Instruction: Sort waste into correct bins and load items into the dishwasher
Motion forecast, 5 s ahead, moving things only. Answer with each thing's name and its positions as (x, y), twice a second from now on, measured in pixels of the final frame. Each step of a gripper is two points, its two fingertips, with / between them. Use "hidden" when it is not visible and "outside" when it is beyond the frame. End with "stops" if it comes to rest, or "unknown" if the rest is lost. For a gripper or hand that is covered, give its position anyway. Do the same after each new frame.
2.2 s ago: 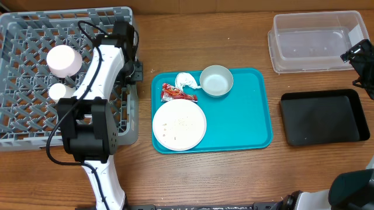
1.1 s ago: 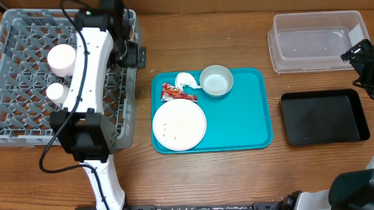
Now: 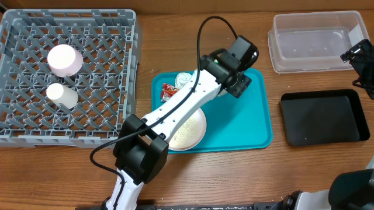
grey bowl: (216, 81) (216, 81) (216, 81) (200, 47) (88, 37) (22, 42) (25, 60) (31, 64) (33, 64) (35, 63) (31, 73)
robot's left gripper: (223, 73)/(240, 84) (222, 84)/(237, 94) (228, 97)/(228, 98) (212, 40)/(213, 40) (88, 25)/(88, 25) (2, 34)/(2, 34) (17, 56)/(17, 56) (22, 59)/(22, 59) (22, 58)/(22, 58) (29, 57)/(29, 57) (28, 69)/(12, 56)

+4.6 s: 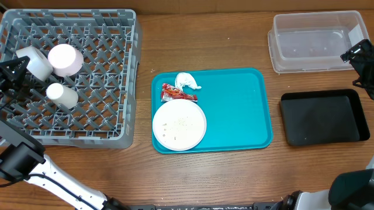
grey bowl: (35, 63) (30, 75) (31, 81) (32, 81) (32, 81) (33, 82) (31, 87) (30, 86) (30, 86) hidden (30, 86)
robot's left gripper: (29, 57)/(29, 57) (28, 71)/(11, 57) (6, 111)/(4, 83) outside (13, 67)/(13, 67) (24, 75)/(25, 75) (23, 86)/(23, 86) (32, 63)/(34, 60) (101, 76)/(102, 74) (110, 88)/(110, 88) (96, 114)/(112, 106)

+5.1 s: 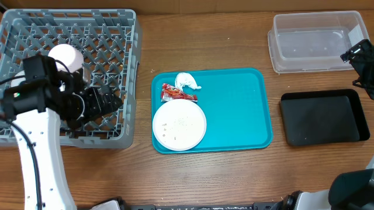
robot's right gripper: (345, 56)/(366, 82) (290, 52)/(305, 72) (204, 70)/(230, 70) (192, 93)/(208, 92) (192, 101)/(207, 100) (192, 95)/(206, 95) (172, 87)/(188, 82) (175, 89)/(190, 83) (176, 94)/(191, 89) (181, 94)/(192, 90) (189, 97)/(189, 97)

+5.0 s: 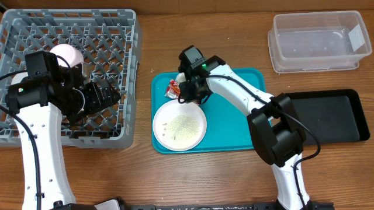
red wrapper: (182, 93) (184, 53) (283, 17) (287, 44) (283, 47) (283, 47) (283, 47) (283, 47) (283, 47) hidden (283, 47)
crumpled white napkin: (186, 82) (184, 86) (184, 86) (184, 86) (184, 86) (184, 86) (184, 86) (215, 60) (288, 44) hidden (327, 42)
robot's right gripper: (189, 97)/(189, 97) (194, 60)/(194, 60) (284, 24)/(284, 24) (307, 8)/(321, 35) (226, 39)/(250, 48) (188, 82)/(209, 80) (189, 92)/(203, 90) (208, 79)/(208, 79) (310, 16)/(320, 28) (282, 39)/(303, 59) (183, 83)/(208, 80)

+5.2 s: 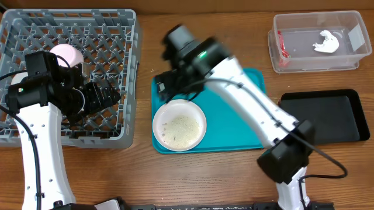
white plate with rice: (179, 125) (179, 125) (179, 125) (179, 125) (179, 125) (179, 125) (179, 125) (181, 125) (181, 125) (181, 124) (189, 117)
robot's left gripper: (91, 112)/(117, 99) (91, 112)/(117, 99) (91, 112)/(117, 99) (95, 109)/(119, 93) (192, 107)/(216, 111) (198, 119)/(226, 127) (200, 124)/(211, 127) (206, 128)/(212, 129) (205, 129)/(206, 129) (207, 126)/(207, 126) (215, 119)/(215, 119)
robot's right gripper: (159, 95)/(183, 89) (170, 84)/(200, 84) (268, 61)/(293, 77) (301, 60)/(323, 81) stops

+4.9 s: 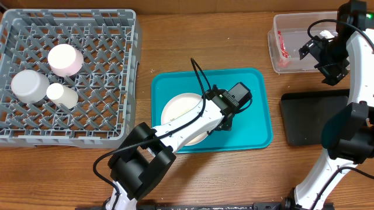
white plate with rice: (187, 119) (201, 111) (221, 112) (222, 114) stops
robot's left gripper: (212, 121)/(212, 121) (227, 111)/(227, 111) (239, 113)/(261, 118) (227, 113)/(255, 118) (139, 89)/(171, 79) (80, 105)/(110, 88) (62, 113)/(90, 92) stops
robot's right gripper: (301, 60)/(323, 81) (301, 60)/(323, 81) (301, 60)/(323, 81) (301, 60)/(323, 81) (304, 38)/(323, 59) (250, 62)/(268, 74) (186, 90)/(207, 92) (192, 104)/(197, 104) (195, 112)/(202, 113) (199, 114)/(204, 114) (196, 108)/(202, 109)

